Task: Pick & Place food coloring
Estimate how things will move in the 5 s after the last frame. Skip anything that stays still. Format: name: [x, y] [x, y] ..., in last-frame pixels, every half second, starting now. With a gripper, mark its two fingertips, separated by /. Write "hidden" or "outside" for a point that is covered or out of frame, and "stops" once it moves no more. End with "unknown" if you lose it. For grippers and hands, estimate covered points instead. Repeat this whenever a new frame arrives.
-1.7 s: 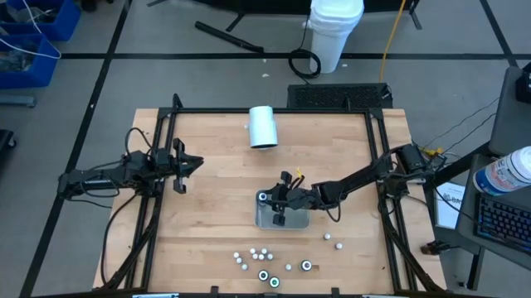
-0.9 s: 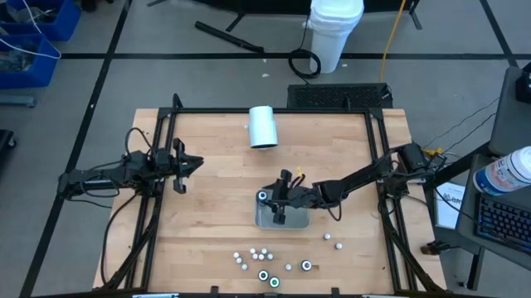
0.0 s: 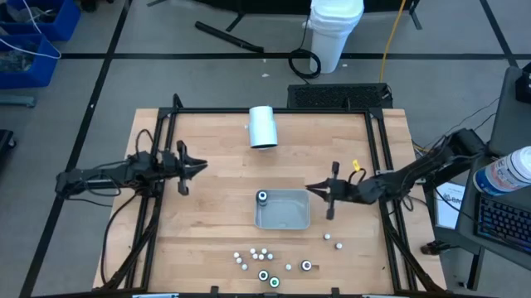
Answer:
food coloring bottle: [263, 276] [263, 276] [263, 276] [263, 276] [263, 276] [263, 276] [263, 276] [263, 275] [265, 271] [266, 257] [266, 240]
robot's left gripper: [209, 163]/[209, 166] [218, 175]/[218, 178] [244, 217]/[243, 221] [263, 254]/[257, 272] [267, 263]/[261, 280] [268, 268]/[262, 285] [270, 269]/[264, 286] [270, 265]/[265, 283] [269, 267]/[266, 276] [268, 264]/[266, 273] [263, 223]/[264, 232]

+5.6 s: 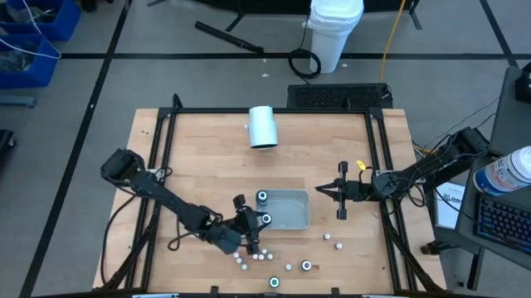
food coloring bottle: [262, 199] [262, 198] [262, 198] [261, 198] [261, 198] [261, 199] [255, 203] [254, 204] stops
food coloring bottle: [266, 220] [264, 218] [262, 215] [260, 212] [262, 213] [265, 214] [266, 219] [264, 223] [259, 223] [255, 222] [254, 222]
robot's left gripper: [269, 213]/[271, 221] [266, 209]/[268, 217] [264, 208]/[266, 215] [262, 205]/[265, 213] [262, 207]/[264, 214] [265, 208]/[267, 216] [268, 214]/[270, 221] [270, 216]/[271, 224] [260, 217]/[262, 225] [257, 215]/[259, 223] [256, 215]/[258, 223]

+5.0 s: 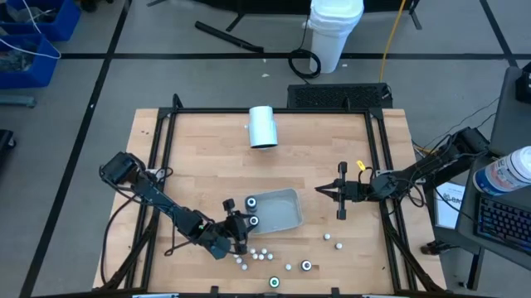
food coloring bottle: [254, 222] [254, 218] [254, 218] [254, 218] [254, 216] [254, 213] stops
robot's left gripper: [256, 215]/[258, 223] [258, 209]/[261, 223] [257, 211]/[261, 231] [255, 253]/[255, 254] [258, 241]/[258, 242] [256, 231]/[256, 231] [253, 226]/[253, 226] [253, 235]/[253, 236] [226, 201]/[226, 201] [217, 198]/[217, 198] [217, 194]/[217, 194]

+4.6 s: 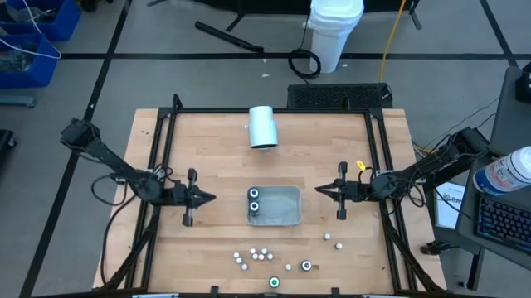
robot's left gripper: [217, 199]/[217, 199] [216, 195]/[216, 195] [206, 183]/[206, 183] [210, 179]/[210, 180] [211, 177]/[211, 179] [210, 175]/[209, 178] [208, 166]/[209, 168] stops
robot's right gripper: [315, 188]/[315, 188] [314, 189]/[314, 189] [314, 190]/[314, 190] [314, 190]/[314, 190] [309, 219]/[309, 219] [328, 264]/[328, 259] [321, 263]/[319, 249] [316, 262]/[314, 247] [322, 266]/[319, 249] [314, 256]/[312, 235] [320, 263]/[316, 241]

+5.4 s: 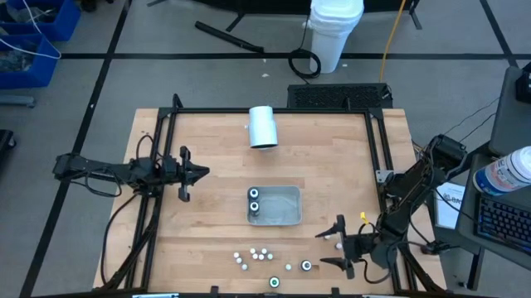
robot's right gripper: [319, 260]/[316, 238] [318, 259]/[314, 237] [316, 268]/[311, 247] [313, 272]/[307, 251] [310, 271]/[304, 250] [311, 274]/[304, 253] [309, 276]/[303, 256] [306, 278]/[299, 258] [303, 273]/[298, 255] [303, 270]/[300, 261] [301, 271]/[299, 263]

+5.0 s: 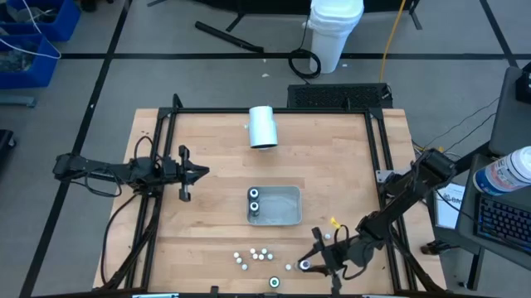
purple food coloring bottle: [303, 266] [290, 247] [275, 203] [270, 201] [269, 199] [267, 197] stops
robot's right gripper: [301, 271]/[299, 263] [290, 251]/[288, 242] [270, 206]/[270, 198] [266, 202]/[266, 194] [262, 200]/[263, 193] [261, 197]/[262, 190] stops

